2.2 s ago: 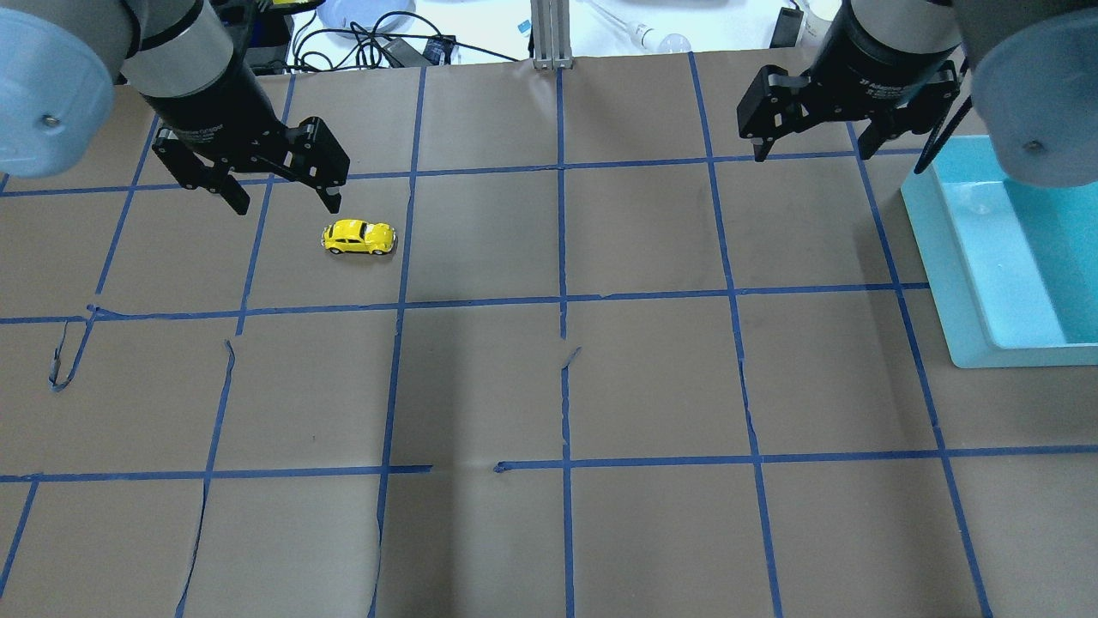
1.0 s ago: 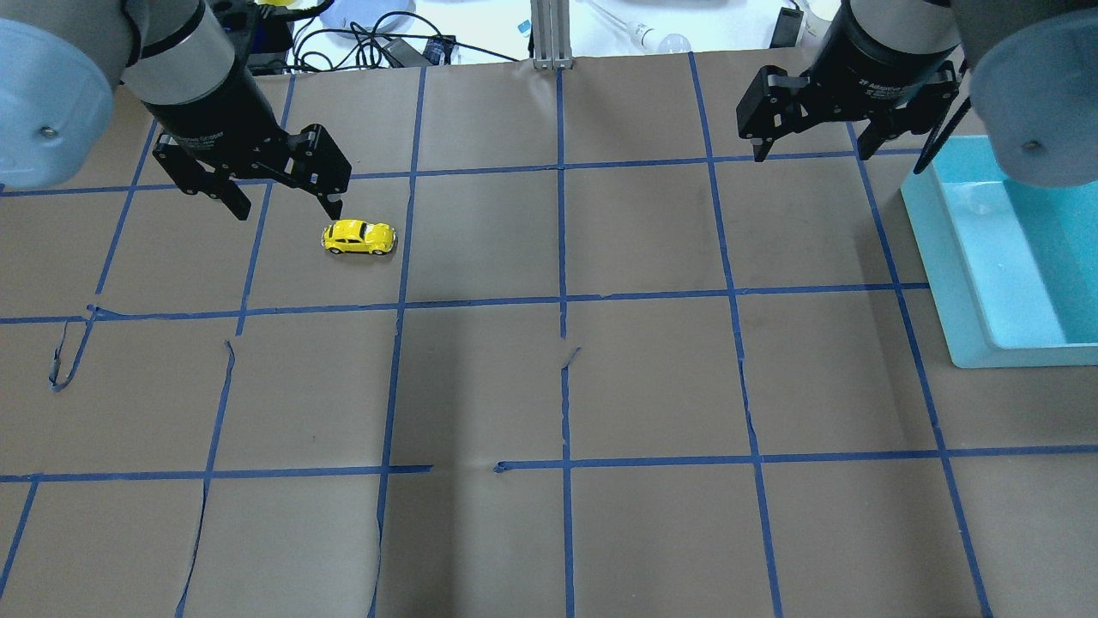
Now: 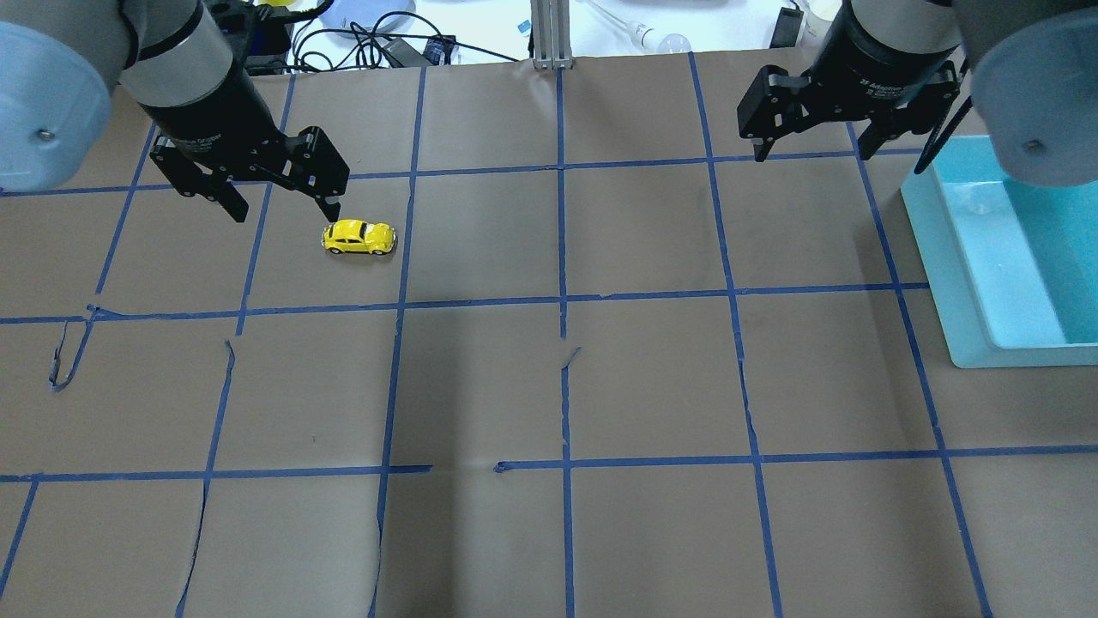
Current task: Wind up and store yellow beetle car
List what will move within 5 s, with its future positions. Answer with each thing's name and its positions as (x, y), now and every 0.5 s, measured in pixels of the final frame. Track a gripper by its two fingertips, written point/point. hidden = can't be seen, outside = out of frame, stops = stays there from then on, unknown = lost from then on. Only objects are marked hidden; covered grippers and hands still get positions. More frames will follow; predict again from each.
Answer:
robot's left gripper: (250, 217)/(334, 215) (249, 221)/(333, 218) (253, 219)/(336, 216) (252, 210)/(334, 203) (254, 212)/(331, 179) (276, 226)/(327, 175) (311, 228)/(337, 172) (330, 244)/(351, 193) (339, 259)/(358, 212) (347, 262)/(364, 216) (349, 261)/(365, 218)

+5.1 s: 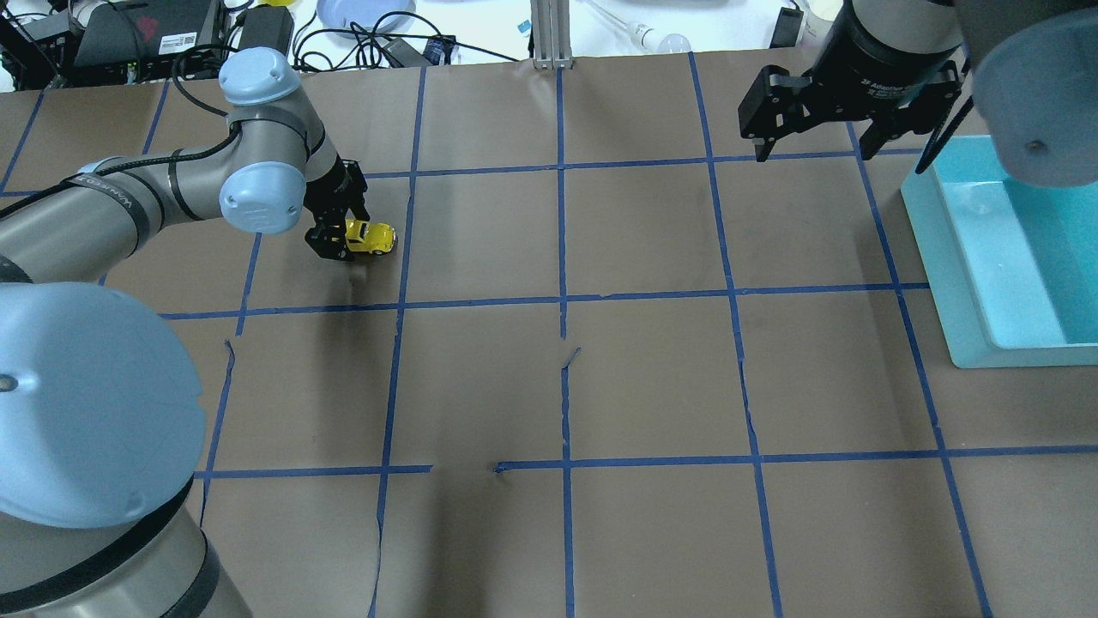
yellow beetle toy car: (359, 237) (361, 236) (386, 224) (403, 230) (411, 235) (406, 235) (398, 235) (387, 236) (374, 236) (365, 237) (376, 236)
robot's left gripper: (350, 261)/(365, 219) (354, 247)/(362, 225) (384, 236)/(389, 212) (404, 243)/(407, 220) (409, 246)/(411, 224) (417, 246)/(419, 224) (401, 245)/(402, 222) (387, 244)/(388, 222) (371, 247)/(374, 225) (363, 249)/(365, 227) (359, 242)/(363, 205)

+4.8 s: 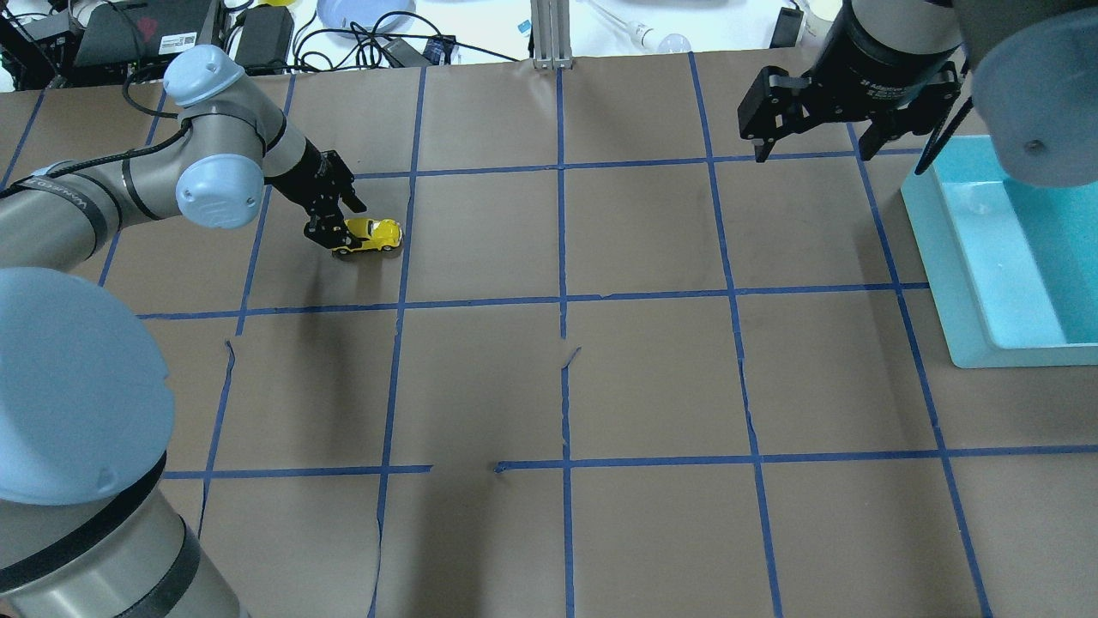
yellow beetle toy car: (367, 237) (391, 235) (524, 224) (661, 213) (695, 210) (698, 209) (698, 209) (698, 209) (698, 209) (700, 216) (714, 190)
robot's left gripper: (361, 245)/(363, 218) (352, 230)/(360, 184) (303, 206)/(343, 158) (268, 179)/(329, 149) (225, 190)/(296, 167) (194, 207)/(273, 194) (202, 201)/(283, 186) (242, 209)/(323, 196) (248, 219)/(329, 207) (249, 227)/(330, 214) (248, 237)/(329, 224)
robot's right gripper: (763, 153)/(860, 152) (763, 153)/(860, 152) (764, 153)/(860, 152) (765, 153)/(861, 152) (761, 159)/(854, 151) (734, 173)/(810, 154) (721, 182)/(762, 137) (720, 212)/(721, 160) (718, 230)/(708, 181) (714, 228)/(707, 198) (719, 198)/(714, 175)

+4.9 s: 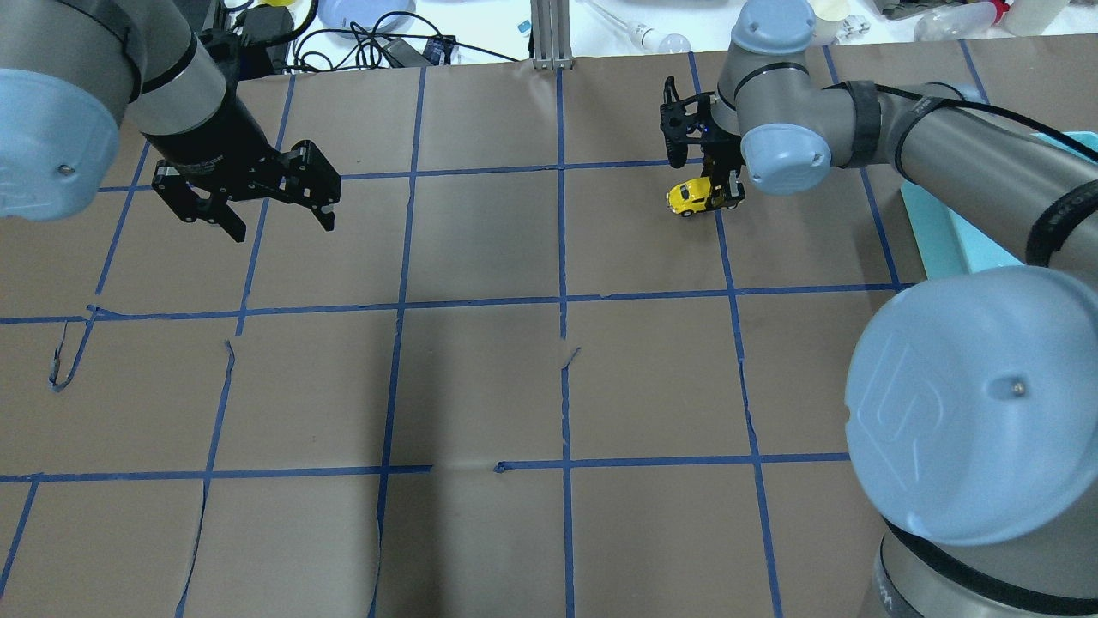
yellow beetle toy car: (702, 194) (810, 156) (925, 196) (1041, 245) (1036, 252) (1028, 259) stops
robot's right gripper: (716, 204)/(712, 181) (816, 163)/(812, 137) (1011, 181)/(1003, 154) (1067, 252)/(1056, 226) (1048, 270)/(1038, 244) (1087, 262)/(1066, 208) outside (1068, 216)/outside (930, 205)/(1000, 169) (779, 193)/(870, 174) (745, 185)/(838, 173)

